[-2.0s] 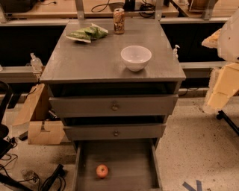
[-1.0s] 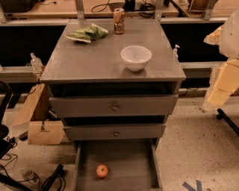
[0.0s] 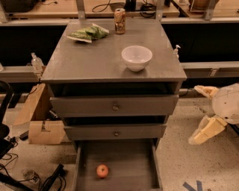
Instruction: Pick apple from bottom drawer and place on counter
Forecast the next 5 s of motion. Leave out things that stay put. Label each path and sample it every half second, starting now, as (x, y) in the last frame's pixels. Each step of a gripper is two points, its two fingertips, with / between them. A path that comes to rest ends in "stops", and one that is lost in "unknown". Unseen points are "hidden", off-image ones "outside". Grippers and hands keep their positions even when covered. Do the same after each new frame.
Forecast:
robot gripper: (195, 88)/(190, 142) (193, 89)/(187, 142) (191, 91)/(183, 143) (185, 96)/(176, 146) (172, 109)/(162, 154) (158, 119)/(149, 161) (146, 129)/(139, 169) (144, 135)/(136, 174) (137, 136)/(130, 173) (129, 138)/(122, 173) (121, 143)/(116, 177)

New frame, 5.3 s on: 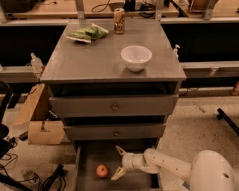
red apple: (102, 171) (102, 171) (102, 171) (102, 171) (102, 171) (100, 172) (100, 172) (100, 170) (105, 166) (109, 158) (111, 151)
robot gripper: (116, 146)/(112, 179) (111, 149)/(108, 182) (105, 152)/(105, 184) (101, 154)/(101, 186) (96, 159)/(97, 184) (94, 162)/(94, 181) (93, 165)/(94, 179) (93, 164)/(94, 179) (97, 159)/(98, 176) (100, 149)/(102, 167) (101, 142)/(103, 160)

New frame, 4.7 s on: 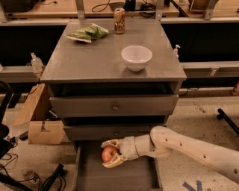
red apple: (111, 155) (111, 148) (110, 138) (114, 111) (117, 83) (111, 65) (106, 46) (104, 46) (101, 48) (98, 49) (97, 50)
robot gripper: (102, 146)/(103, 165) (101, 139)/(103, 158) (100, 129)/(101, 148) (103, 101)/(102, 119) (107, 72)/(105, 87) (102, 53)/(99, 68) (97, 34)/(93, 48) (97, 34)/(91, 47) (95, 36)/(89, 48) (93, 38)/(87, 49) (92, 38)/(86, 50)

